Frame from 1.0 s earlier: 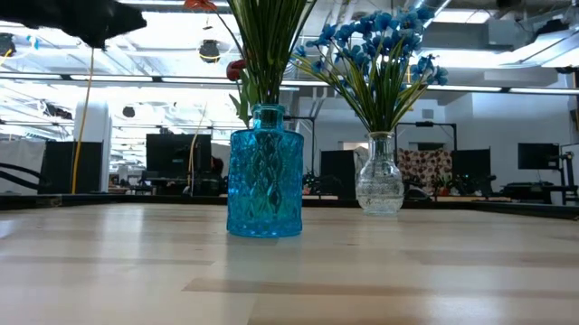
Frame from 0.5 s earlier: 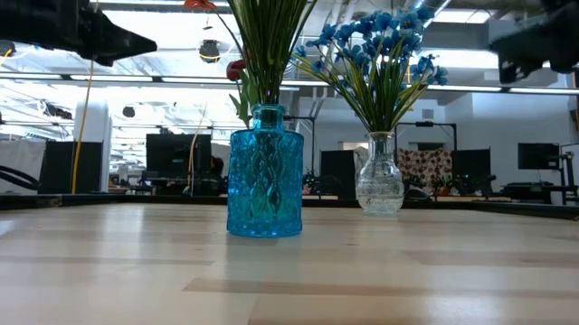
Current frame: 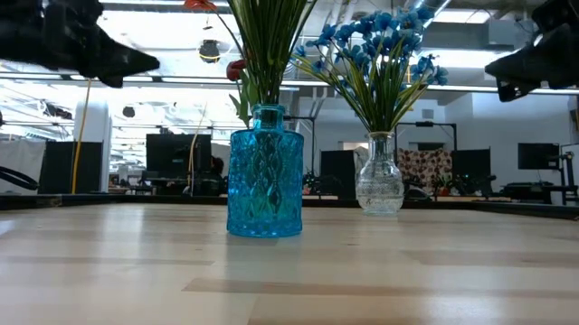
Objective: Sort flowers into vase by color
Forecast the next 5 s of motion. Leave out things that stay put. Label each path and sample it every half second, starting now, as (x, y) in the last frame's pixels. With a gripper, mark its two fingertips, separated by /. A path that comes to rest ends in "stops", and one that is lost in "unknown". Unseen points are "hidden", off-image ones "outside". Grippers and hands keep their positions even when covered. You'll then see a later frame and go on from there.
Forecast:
robot's left gripper: (157, 64)/(155, 62) (163, 82)/(162, 82) (163, 79)/(161, 77) (162, 64)/(160, 62) (162, 61)/(160, 60) (161, 61)/(160, 59) (161, 61)/(159, 60) (161, 88)/(158, 87) (159, 108)/(156, 108) (156, 87)/(154, 86) (155, 83)/(153, 82)
robot's right gripper: (491, 66)/(487, 68) (491, 74)/(488, 75) (491, 75)/(488, 77) (489, 65)/(486, 67) (487, 65)/(484, 67) (478, 66)/(475, 68) (453, 84)/(452, 85) stops

